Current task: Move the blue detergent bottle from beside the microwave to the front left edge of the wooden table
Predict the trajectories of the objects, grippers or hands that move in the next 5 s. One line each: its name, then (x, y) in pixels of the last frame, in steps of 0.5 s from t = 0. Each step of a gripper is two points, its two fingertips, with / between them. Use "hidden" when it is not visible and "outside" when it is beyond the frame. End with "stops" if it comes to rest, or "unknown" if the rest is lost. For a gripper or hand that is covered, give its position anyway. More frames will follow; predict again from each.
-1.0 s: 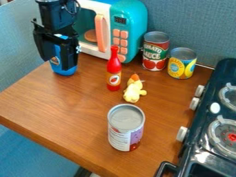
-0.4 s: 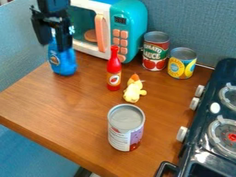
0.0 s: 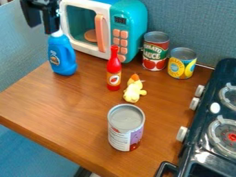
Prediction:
blue detergent bottle: (62, 52) (62, 52) (62, 52) (62, 52) (62, 52) (62, 52) (65, 54) (56, 57) (39, 91) stops
black robot gripper: (35, 26)/(52, 33) (35, 22)/(52, 28) (35, 22)/(52, 28) (39, 24)/(55, 30) (45, 28)/(60, 33) (50, 32)/(63, 35) (52, 34)/(63, 37) (39, 34)/(50, 37) (22, 65)/(32, 69) (23, 65)/(33, 70) (23, 67)/(34, 71)

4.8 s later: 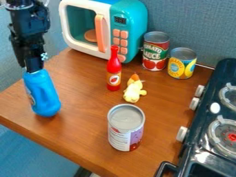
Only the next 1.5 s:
blue detergent bottle: (41, 90) (38, 89) (36, 88) (35, 88)
black robot gripper: (24, 67)/(35, 71) (22, 67)/(33, 71) (16, 65)/(32, 71) (20, 45)/(38, 51)

